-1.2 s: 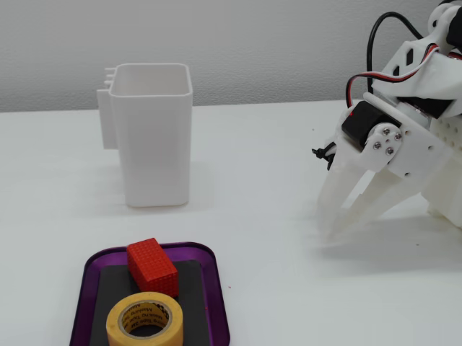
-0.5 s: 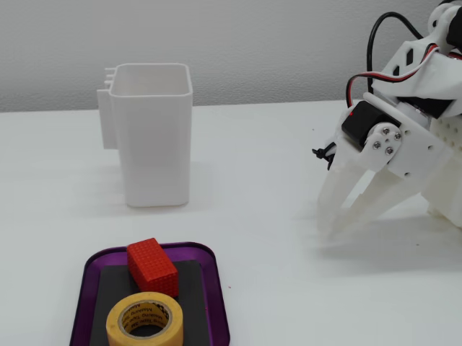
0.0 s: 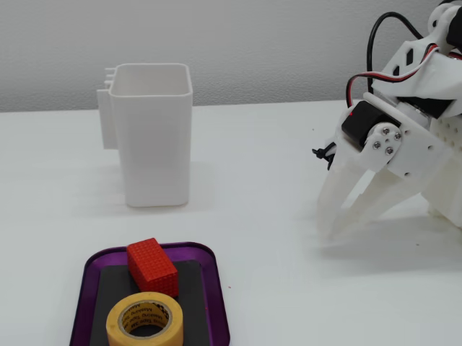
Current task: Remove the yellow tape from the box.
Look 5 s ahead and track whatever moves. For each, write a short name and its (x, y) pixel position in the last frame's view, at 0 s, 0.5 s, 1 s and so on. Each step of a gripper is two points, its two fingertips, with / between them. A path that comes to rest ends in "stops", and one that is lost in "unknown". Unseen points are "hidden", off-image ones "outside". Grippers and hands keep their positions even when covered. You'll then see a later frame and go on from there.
yellow tape roll: (145, 327) (145, 327) (145, 327) (145, 327) (145, 327) (145, 327) (145, 327) (145, 327) (145, 327) (156, 326) (170, 324)
gripper: (355, 205)/(355, 205) (355, 205)/(355, 205) (355, 205)/(355, 204) (337, 180)/(336, 179) (316, 162)/(305, 152) (244, 235)/(231, 221) (215, 275)/(203, 259) (192, 296)/(182, 278) (185, 298)/(175, 280) (208, 311)/(198, 293) (207, 311)/(207, 310)

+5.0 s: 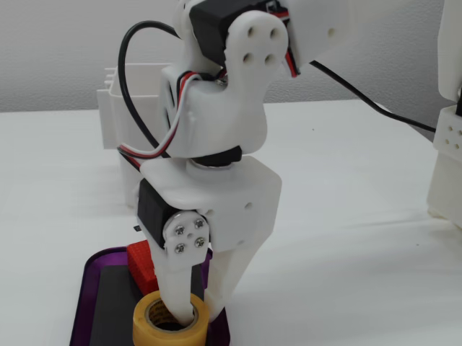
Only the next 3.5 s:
yellow tape roll: (170, 324) (154, 259) (211, 264) (267, 269) (277, 271) stops
gripper: (207, 311)/(207, 310) (191, 248)/(190, 247) (274, 211)/(273, 211) (298, 252)/(298, 251) (309, 235)/(291, 215) (323, 132)/(303, 114) (340, 176)/(329, 156) (347, 189)/(339, 171)

